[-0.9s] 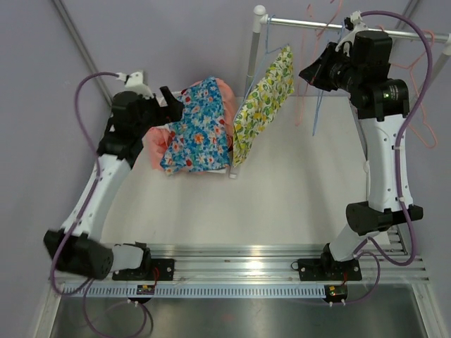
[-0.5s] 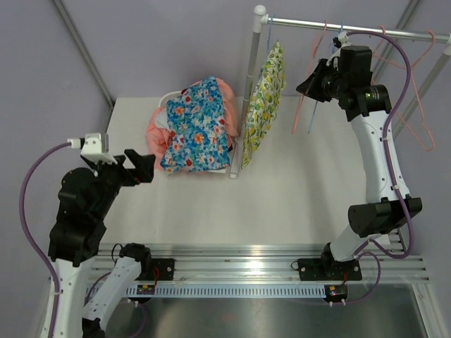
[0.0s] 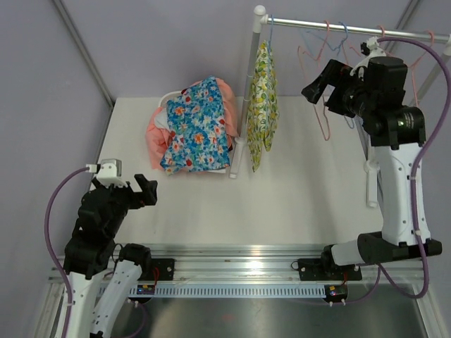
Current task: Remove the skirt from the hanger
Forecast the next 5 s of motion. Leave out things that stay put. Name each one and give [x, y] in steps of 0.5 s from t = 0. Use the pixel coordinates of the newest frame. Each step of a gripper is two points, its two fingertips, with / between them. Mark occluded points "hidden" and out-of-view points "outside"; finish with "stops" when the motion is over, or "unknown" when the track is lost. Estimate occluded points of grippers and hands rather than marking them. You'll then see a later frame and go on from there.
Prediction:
yellow lemon-print skirt: [262, 104] [264, 107] [265, 104] [276, 102] [285, 112] [291, 113] [295, 112] [294, 116] [297, 112] [284, 127] [235, 181]
blue wire hanger: [268, 76] [270, 78] [274, 76] [287, 72] [301, 79] [309, 84] [315, 83] [314, 84] [318, 82] [316, 84] [316, 86]
robot's left gripper: [128, 182]/[155, 181] [120, 186]/[147, 182] [120, 185]/[147, 181] [142, 149]/[167, 150] [257, 155]/[274, 174] [293, 163]/[310, 180] [312, 160]/[312, 160] [291, 186]/[315, 208] [296, 180]/[309, 187] [242, 180]/[242, 180] [181, 178]/[181, 178]
robot's right gripper: [305, 91]/[330, 100] [291, 70]/[313, 77] [275, 88]/[275, 88] [282, 85]/[282, 85] [298, 94]/[298, 94] [302, 103]/[302, 103] [309, 107]/[309, 107] [308, 103]/[308, 103] [310, 102]/[310, 102] [313, 106]/[313, 106] [314, 104]/[314, 104]

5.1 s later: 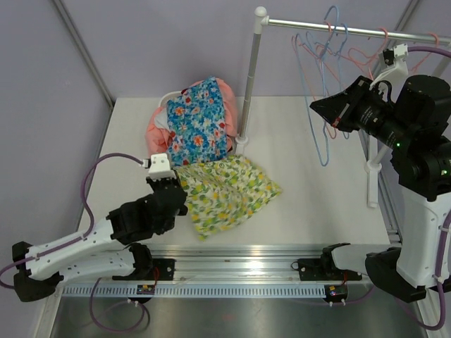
yellow lemon-print skirt: [224, 193] [151, 157] [197, 110] [186, 136] [174, 150] [171, 156] [174, 150] [186, 112] [221, 85] [211, 110] [206, 114]
blue wire hanger: [316, 86] [304, 91] [300, 93] [297, 71] [293, 67] [292, 79] [291, 79] [283, 70] [287, 75] [290, 75] [295, 76]
blue floral garment: [197, 129] [197, 129] [197, 129] [200, 132] [200, 132] [200, 132] [200, 132] [202, 130] [202, 133] [202, 145] [202, 145]
robot's left gripper: [175, 171]/[175, 171] [160, 65]/[160, 65] [180, 69]/[199, 66] [163, 128]/[186, 121] [146, 164]/[171, 159] [150, 175]/[174, 167] [165, 156]/[166, 156] [177, 72]/[177, 72] [205, 122]/[205, 122] [184, 117]/[205, 109] [156, 107]/[183, 101]
robot's right gripper: [314, 104]/[314, 104] [304, 110]/[304, 110] [298, 112]/[298, 112] [296, 84]/[296, 84] [293, 78]/[293, 78] [286, 75]/[305, 86] [294, 89]/[314, 97] [292, 111]/[312, 118] [295, 117]/[315, 123] [297, 120]/[317, 126] [308, 129]/[328, 133]

